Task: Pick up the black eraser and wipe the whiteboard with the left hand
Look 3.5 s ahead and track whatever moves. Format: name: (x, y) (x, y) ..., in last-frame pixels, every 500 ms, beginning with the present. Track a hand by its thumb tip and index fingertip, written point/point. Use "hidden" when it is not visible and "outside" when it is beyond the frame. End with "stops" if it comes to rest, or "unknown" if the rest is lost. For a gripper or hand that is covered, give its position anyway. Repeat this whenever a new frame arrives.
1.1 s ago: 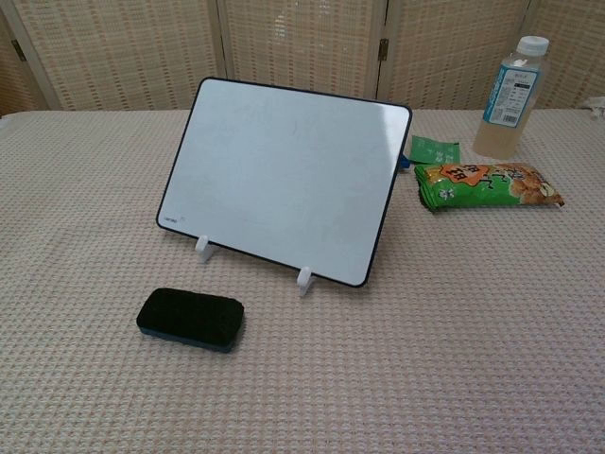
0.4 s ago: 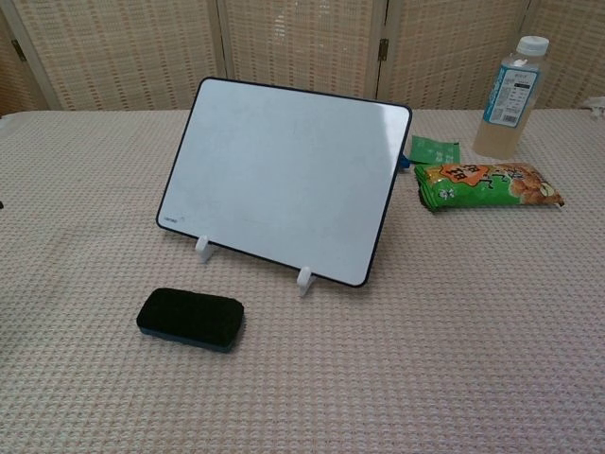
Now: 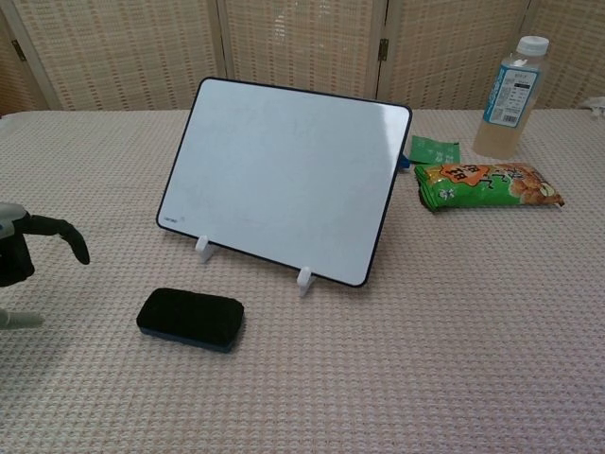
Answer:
black eraser: (191, 320) (191, 320) (191, 320) (200, 279) (231, 202) (270, 141) (293, 153) (293, 151)
left robot hand: (42, 321)/(86, 262) (119, 330)/(169, 272) (143, 335)/(186, 288) (162, 294)/(191, 253) (197, 224)/(216, 180) (241, 167)/(251, 122) (263, 177)/(275, 126) (262, 171)/(277, 92)

